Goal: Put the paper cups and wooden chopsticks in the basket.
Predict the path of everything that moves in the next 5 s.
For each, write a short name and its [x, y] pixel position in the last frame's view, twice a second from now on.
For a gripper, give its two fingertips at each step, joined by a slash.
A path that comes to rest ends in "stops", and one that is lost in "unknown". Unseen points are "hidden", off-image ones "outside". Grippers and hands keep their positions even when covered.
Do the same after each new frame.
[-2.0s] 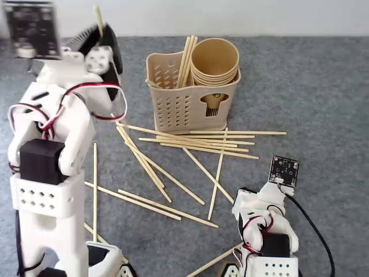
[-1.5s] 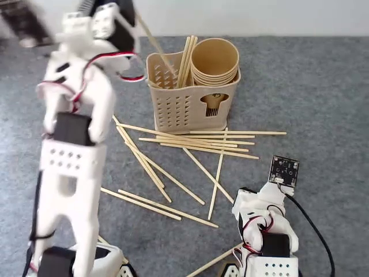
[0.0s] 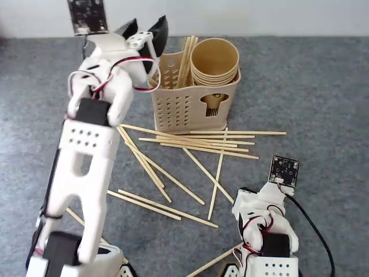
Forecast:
wooden chopstick: [133, 201] [133, 201] [133, 201] [133, 201] [133, 201] [133, 201] [133, 201] [131, 203] [136, 213] [133, 212] hidden
wooden chopstick: [168, 208] [168, 208] [168, 208] [168, 208] [168, 208] [168, 208] [168, 208] [171, 215] [166, 211] [155, 207] [156, 207]
wooden chopstick: [95, 192] [95, 192] [95, 192] [95, 192] [95, 192] [95, 192] [95, 192] [95, 192] [89, 202] [80, 203] [69, 200]
wooden chopstick: [89, 228] [89, 228] [89, 228] [89, 228] [89, 228] [89, 228] [89, 228] [89, 228] [83, 235] [73, 246] [73, 246]
wooden chopstick: [165, 173] [165, 173] [165, 173] [165, 173] [165, 173] [165, 173] [165, 173] [164, 173] [165, 171] [162, 166] [162, 158]
left gripper: [136, 18]/[165, 16] [122, 61]/[155, 62] [131, 149]/[158, 164] [153, 196]/[168, 219] [157, 201]/[169, 225] [159, 203]/[170, 227] [163, 205]/[172, 229] [170, 203]/[176, 226] [167, 209]/[170, 220] [153, 199]/[156, 206] [130, 178]/[134, 183]
right gripper: [241, 190]/[248, 189] [241, 190]/[248, 189] [248, 188]/[255, 188] [250, 188]/[256, 187] [257, 184]/[264, 183] stops

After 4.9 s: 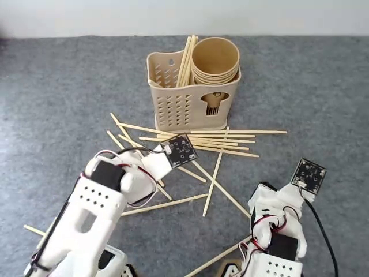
wooden chopstick: [69, 200] hidden hidden hidden hidden hidden hidden [69, 200] [69, 200] [69, 200] [57, 199]
left gripper: [133, 186]/[137, 192] [118, 144]/[123, 149] [131, 54]/[140, 56] [147, 5]/[161, 7] [160, 21]/[181, 27] [140, 67]/[165, 77] [117, 139]/[142, 153] [70, 149]/[96, 162] [70, 157]/[93, 171] [74, 161]/[95, 174] [79, 164]/[91, 173]

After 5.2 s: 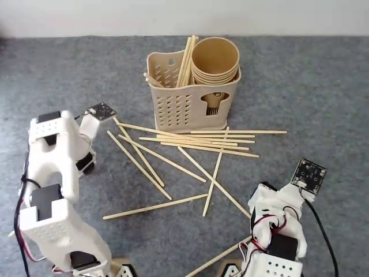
wooden chopstick: [48, 199] [40, 194] hidden [97, 92] [111, 47] [149, 35] [159, 71] [166, 93] [167, 97] stops
left gripper: [80, 164]/[88, 172] [73, 154]/[80, 159] [59, 118]/[66, 122] [93, 52]/[101, 51] [84, 9]/[92, 8] [115, 0]/[123, 0] [128, 22]/[149, 22] [109, 47]/[134, 45] [98, 105]/[127, 103] [96, 137]/[123, 132] [101, 141]/[125, 135]

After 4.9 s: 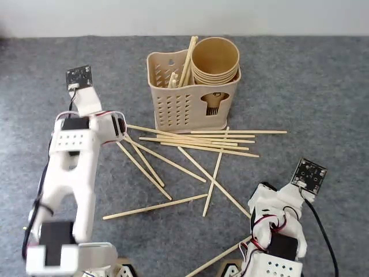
wooden chopstick: [156, 207] [156, 207] [156, 207] [156, 207] [156, 207] [156, 207] [156, 207] [156, 208] [155, 224] stops
wooden chopstick: [137, 150] [141, 147] [143, 145] [142, 146] [142, 146] [141, 147] [138, 150] [133, 154] [126, 158] [114, 145] [122, 106]
wooden chopstick: [140, 166] [140, 166] [140, 166] [140, 166] [140, 166] [140, 166] [139, 166] [138, 167] [115, 179] [107, 172] [108, 172]
wooden chopstick: [162, 158] [160, 155] [164, 147] [162, 162] [162, 162] [162, 162] [161, 163] [160, 166] [127, 175] stops
wooden chopstick: [164, 134] [164, 133] [164, 133] [164, 133] [163, 134] [161, 136] [160, 139] [158, 142] [157, 144] [160, 136] [158, 138]
left gripper: [99, 140]/[125, 134] [106, 143]/[127, 138] [108, 141]/[129, 137] [114, 140]/[134, 137] [115, 142]/[137, 139] [116, 145]/[139, 140] [118, 148]/[139, 144] [119, 152]/[137, 149] [119, 152]/[127, 152] [109, 136]/[116, 136] [113, 92]/[121, 91]

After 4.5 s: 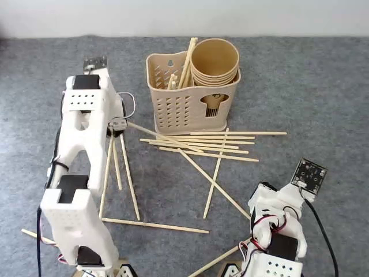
wooden chopstick: [155, 226] [155, 226] [155, 226] [155, 226] [155, 226] [155, 226] [155, 226] [155, 226] [155, 226] [165, 227] [178, 229]
wooden chopstick: [114, 145] [122, 106] [130, 68] [138, 29] [154, 49] [169, 70] [175, 78] stops
wooden chopstick: [160, 136] [158, 138] [156, 141] [154, 144] [154, 144] [154, 144] [154, 145] [154, 145] [154, 146] [140, 158] [123, 174]
wooden chopstick: [214, 184] [214, 184] [214, 184] [214, 184] [214, 184] [214, 184] [214, 184] [214, 184] [214, 184] [211, 187] [207, 192]
wooden chopstick: [209, 155] [209, 156] [208, 157] [208, 159] [208, 159] [208, 159] [208, 159] [208, 160] [208, 161] [208, 164] [208, 167]
left gripper: [109, 136]/[116, 136] [113, 92]/[121, 91] [117, 47]/[125, 45] [121, 3]/[129, 0] [111, 53]/[127, 49] [102, 102]/[125, 97] [100, 126]/[125, 121] [105, 132]/[128, 128] [109, 138]/[130, 136] [110, 141]/[126, 140] [110, 142]/[119, 143]

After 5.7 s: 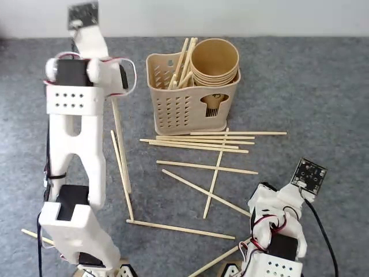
wooden chopstick: [119, 138] [115, 80] [136, 36] [147, 63] [154, 80] stops
wooden chopstick: [121, 140] [115, 78] [138, 35] [155, 61] [165, 76] stops
left gripper: [110, 95]/[117, 95] [99, 30]/[107, 28] [111, 0]/[119, 0] [122, 5]/[139, 2] [114, 22]/[137, 16] [75, 58]/[100, 48] [35, 145]/[58, 134] [31, 201]/[49, 187] [36, 248]/[49, 231] [38, 246]/[44, 237] [36, 231]/[43, 222]

